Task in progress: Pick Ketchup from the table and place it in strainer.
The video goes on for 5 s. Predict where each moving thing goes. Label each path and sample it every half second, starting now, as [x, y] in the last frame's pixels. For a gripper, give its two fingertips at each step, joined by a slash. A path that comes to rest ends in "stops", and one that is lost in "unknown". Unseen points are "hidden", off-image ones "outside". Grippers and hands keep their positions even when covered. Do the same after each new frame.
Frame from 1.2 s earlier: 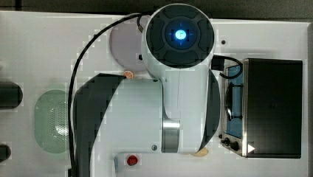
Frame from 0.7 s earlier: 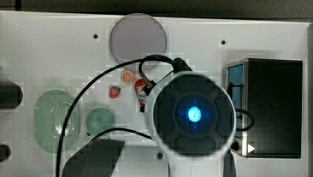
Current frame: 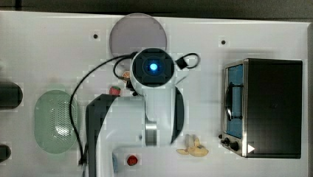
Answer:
red ketchup bottle: hidden hidden hidden hidden hidden hidden [128, 97] [78, 106] [60, 112] [62, 116] [63, 117]
gripper: [166, 94]/[139, 89] [161, 98]/[138, 101] [158, 96]/[136, 100] [157, 99]/[137, 102] [153, 99]/[139, 101] [155, 99]/[140, 102] [136, 77]/[116, 83] [77, 98]/[57, 101] [55, 120]/[37, 120] [61, 115]/[40, 115] [64, 109]/[39, 105]

